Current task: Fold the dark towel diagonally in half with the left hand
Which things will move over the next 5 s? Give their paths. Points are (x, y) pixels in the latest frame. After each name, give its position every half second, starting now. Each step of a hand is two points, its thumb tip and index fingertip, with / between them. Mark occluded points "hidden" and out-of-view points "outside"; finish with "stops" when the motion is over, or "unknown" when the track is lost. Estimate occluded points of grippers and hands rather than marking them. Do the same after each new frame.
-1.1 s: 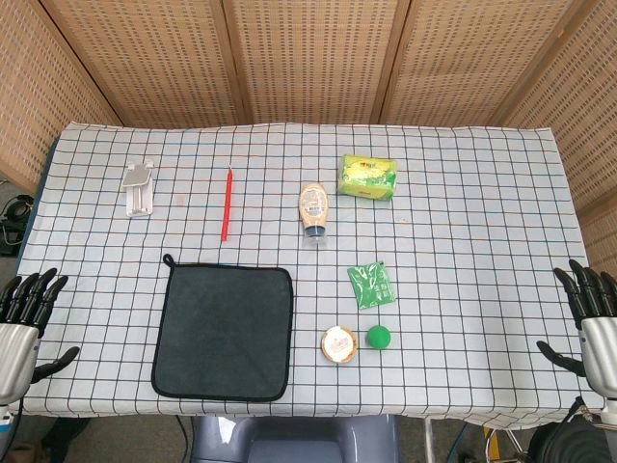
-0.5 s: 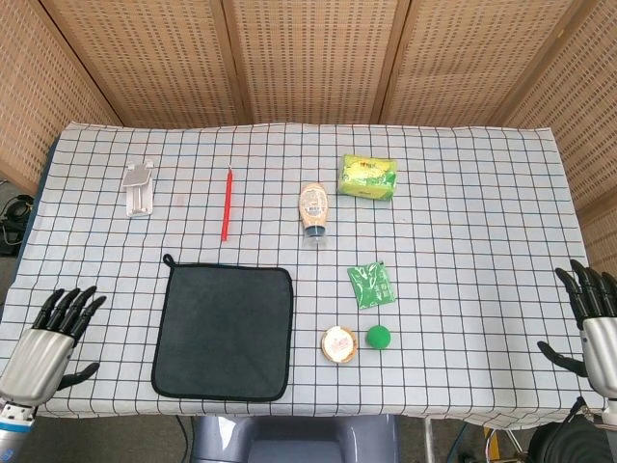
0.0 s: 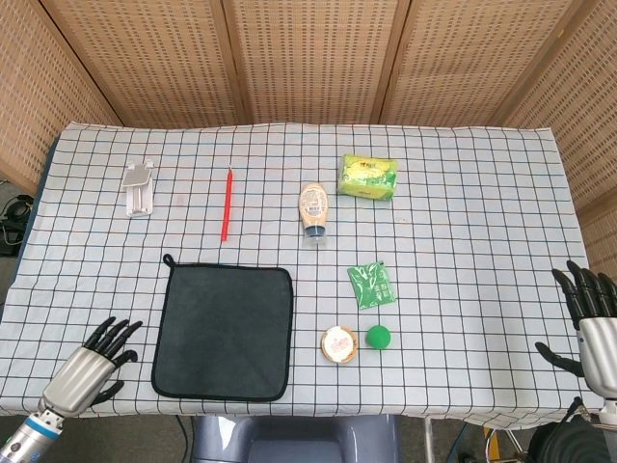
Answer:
dark towel with yellow underside: (225, 332) (225, 332) (225, 332) (225, 332) (225, 332) (226, 331) (232, 325) (238, 319) (242, 316) stops
left robot hand: (122, 383)/(135, 358) (143, 393)/(154, 370) (149, 390)/(160, 371) (153, 387)/(162, 371) (157, 382)/(163, 371) (163, 368)/(168, 359) (187, 332)/(192, 323) (222, 296)/(227, 288) (250, 281)/(255, 274) (267, 273)/(273, 267) (275, 272)/(282, 264)
right robot hand: (537, 344)/(553, 271) (541, 342)/(560, 269) (542, 341)/(562, 268) (543, 341)/(564, 268) (544, 341)/(565, 268) (544, 341)/(565, 268) (548, 340)/(570, 266) (556, 336)/(582, 262) (565, 332)/(595, 257) (569, 330)/(601, 256) (570, 329)/(602, 255)

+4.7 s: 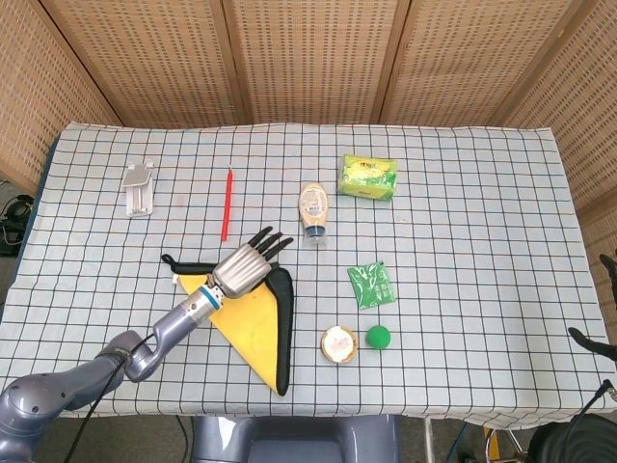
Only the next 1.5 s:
left robot hand: (272, 271)/(278, 265) (277, 272)/(285, 264) (278, 272)/(290, 260) (275, 266)/(298, 240)

